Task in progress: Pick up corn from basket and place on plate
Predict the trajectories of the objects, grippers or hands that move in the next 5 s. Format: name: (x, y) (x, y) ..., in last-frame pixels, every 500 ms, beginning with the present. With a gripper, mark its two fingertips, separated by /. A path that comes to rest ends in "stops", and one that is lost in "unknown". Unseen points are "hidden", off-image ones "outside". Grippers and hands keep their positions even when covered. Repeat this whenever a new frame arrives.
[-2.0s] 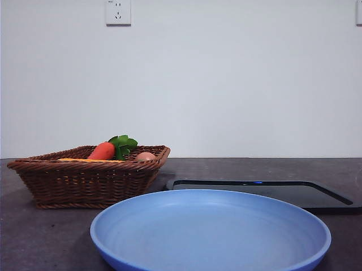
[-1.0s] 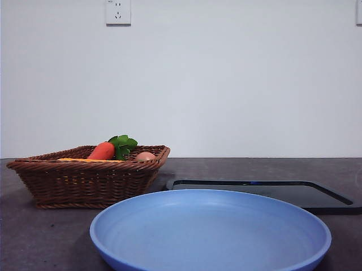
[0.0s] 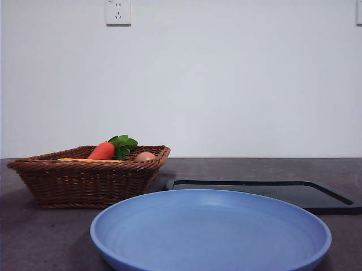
blue plate: (210, 234) (210, 234) (210, 234) (209, 234) (211, 236) (231, 206) (249, 105) (266, 76) (262, 90) (231, 124) (195, 116)
orange-yellow corn cob: (92, 169) (92, 169) (92, 169) (92, 169) (92, 169) (92, 169) (92, 169) (92, 169) (98, 140) (138, 67) (185, 83)
left gripper: outside outside outside outside outside (43, 54)/(16, 67) (102, 105)/(73, 113) (120, 170)/(103, 169) (123, 142)/(108, 140) (168, 58)/(139, 62) (219, 73)/(184, 76)
right gripper: outside (347, 72)/(361, 95) (277, 166)/(311, 188) (275, 206)/(295, 214) (287, 216)/(294, 218) (301, 180)/(307, 184) (326, 89)/(332, 96) (348, 62)/(354, 69) (341, 73)/(347, 80) (302, 108)/(307, 112) (263, 117)/(268, 120)

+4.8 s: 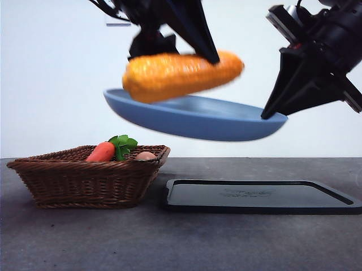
blue plate: (196, 115) (194, 116) (199, 121) (242, 141) (256, 171) (254, 180) (254, 183) stops
orange-yellow corn cob: (182, 76) (190, 96) (218, 109) (260, 136) (271, 169) (269, 176) (268, 178) stops
left gripper: (216, 62)/(182, 69) (225, 92)/(188, 89) (229, 46)/(196, 69) (220, 6)/(198, 16) (218, 0)/(198, 6) (218, 0)/(198, 6) (217, 0)/(198, 7) (213, 0)/(193, 9) outside outside outside
right gripper: (264, 117)/(268, 120) (263, 117)/(268, 119) (267, 115)/(272, 120) (301, 137)/(305, 141) (310, 168)/(314, 172) (309, 178)/(313, 182) (302, 173)/(318, 188) (327, 129)/(350, 144) outside outside outside

